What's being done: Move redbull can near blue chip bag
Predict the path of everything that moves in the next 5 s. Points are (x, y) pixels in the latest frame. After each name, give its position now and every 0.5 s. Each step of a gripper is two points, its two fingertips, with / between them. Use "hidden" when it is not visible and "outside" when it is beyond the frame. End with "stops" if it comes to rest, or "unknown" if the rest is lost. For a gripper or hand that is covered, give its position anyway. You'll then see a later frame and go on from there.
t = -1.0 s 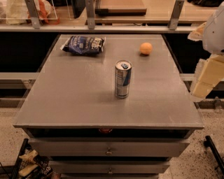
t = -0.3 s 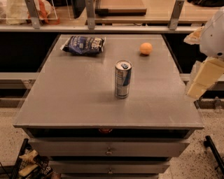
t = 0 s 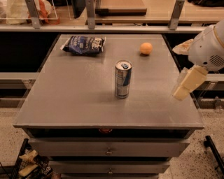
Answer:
redbull can: (123, 79) (123, 79) (123, 79) (123, 79) (123, 79) (122, 80) (121, 78) (118, 71) (112, 57) (113, 52) (113, 49)
robot gripper: (174, 98)/(173, 50) (154, 97)/(156, 53) (143, 98)/(145, 56) (137, 101)/(137, 59) (130, 104)/(129, 62) (118, 98)/(118, 71) (113, 91)/(112, 75) (109, 82)/(108, 70) (104, 67)/(100, 56) (104, 62)/(102, 52) (103, 58)/(103, 49)

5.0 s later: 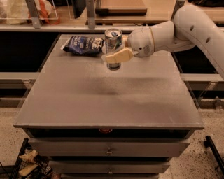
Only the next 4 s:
redbull can: (113, 49) (112, 45) (108, 45) (104, 44) (101, 44) (99, 43) stops
robot gripper: (103, 58)/(103, 49) (102, 52)/(104, 43) (99, 50)/(101, 43) (95, 50)/(97, 42) (92, 48)/(95, 41) (90, 47)/(93, 40) (90, 49)/(93, 38) (90, 53)/(93, 35) (91, 56)/(94, 33)

